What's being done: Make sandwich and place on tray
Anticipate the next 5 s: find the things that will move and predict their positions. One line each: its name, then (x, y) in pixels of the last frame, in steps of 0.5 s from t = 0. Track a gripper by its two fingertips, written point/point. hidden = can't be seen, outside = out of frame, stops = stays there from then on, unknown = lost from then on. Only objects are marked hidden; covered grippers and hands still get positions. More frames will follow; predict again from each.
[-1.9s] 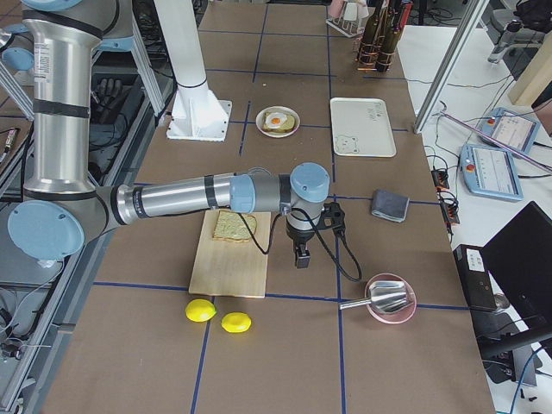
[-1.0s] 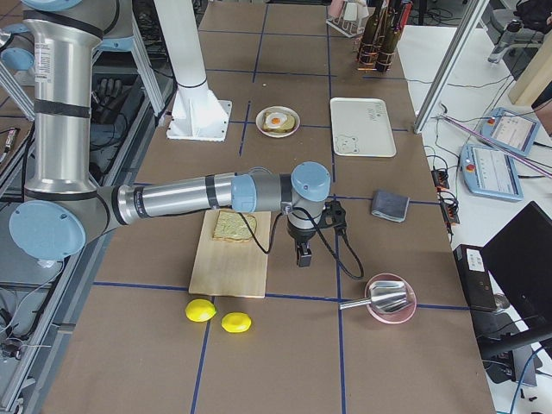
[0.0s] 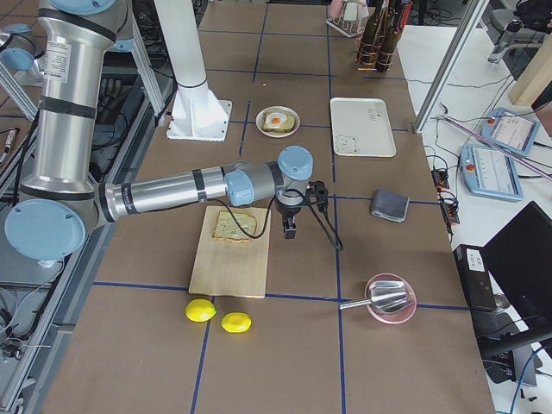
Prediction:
bread slice: (235, 227) (235, 227) (235, 227) (235, 227) (235, 227) (235, 227) (235, 227) (235, 227) (235, 225) (235, 223) (244, 200)
robot's right gripper: (283, 211)/(286, 235) (260, 217)/(262, 239) (253, 208)/(251, 232) (248, 210)/(245, 233) (242, 220)/(238, 243) (239, 223)/(234, 243) (237, 227)/(233, 244) (235, 230)/(231, 245) (233, 232)/(230, 243) (232, 232)/(231, 234) (235, 212)/(235, 214)

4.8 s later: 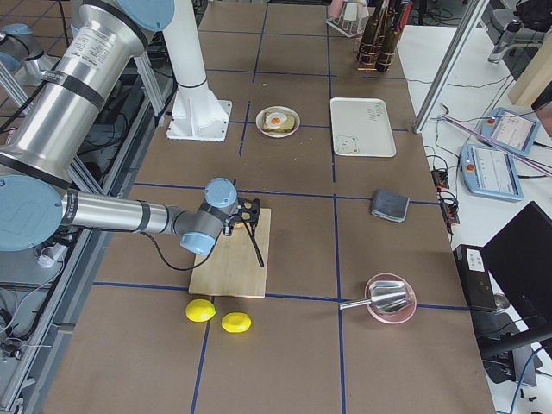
bread slice: (236, 217) (259, 169) (280, 124) (276, 114) stops
robot's left gripper: outside outside outside outside outside outside outside outside (314, 3)/(310, 6) (304, 34)/(304, 35) (290, 74)/(292, 76)
robot's right gripper: (232, 221)/(232, 223) (248, 189)/(248, 190) (268, 144)/(267, 146) (264, 116)/(263, 118) (267, 114)/(267, 116) (272, 118)/(272, 119) (273, 119)/(273, 121) (273, 119)/(272, 126) (283, 112)/(280, 127) (305, 116)/(299, 137) (314, 137)/(310, 159)

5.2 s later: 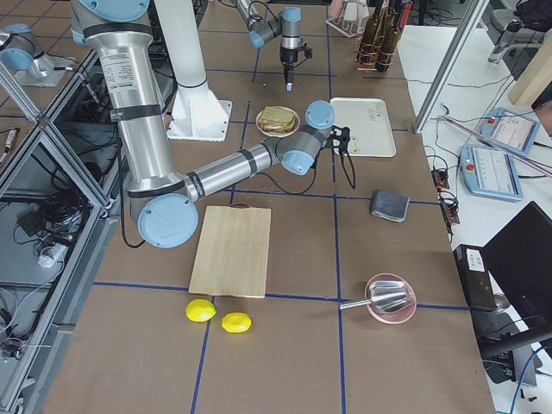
bread slice: (278, 117) (278, 117) (278, 117) (278, 117) (280, 117) (283, 116) (292, 113) (321, 104) (344, 99) (350, 106) (357, 114)
white plate with egg toast: (278, 122) (278, 122) (278, 122) (278, 122) (280, 121) (283, 120) (291, 118) (319, 110) (342, 106) (349, 113) (357, 120)
robot's left gripper: (286, 85)/(288, 88) (284, 98)/(285, 101) (279, 104)/(279, 108) (276, 106)/(277, 109) (274, 109)/(275, 110) (273, 110)/(274, 110) (284, 104)/(285, 105) (304, 95)/(305, 95) (332, 96)/(332, 96) (342, 108)/(343, 108) (343, 112)/(344, 112)

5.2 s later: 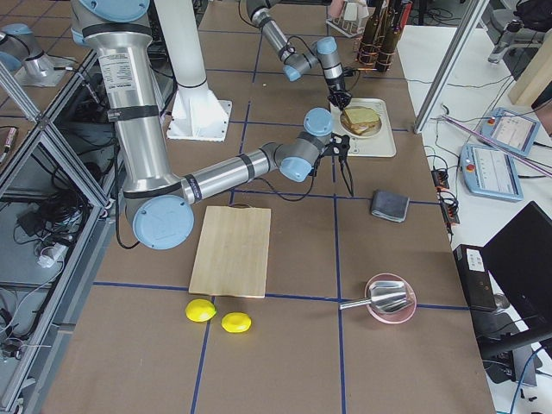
robot's left gripper: (343, 112)/(344, 112) (340, 112)/(346, 112) (333, 99)/(339, 100) (316, 75)/(320, 77) (310, 41)/(309, 44) (312, 9)/(309, 13) outside outside stops
robot's right gripper: (317, 149)/(313, 171) (317, 149)/(313, 171) (317, 149)/(313, 171) (316, 151)/(312, 175) (312, 182)/(312, 206) (310, 209)/(315, 234) (310, 212)/(317, 238) (313, 208)/(319, 233) (308, 220)/(316, 246) (297, 234)/(303, 261) (297, 233)/(304, 260)

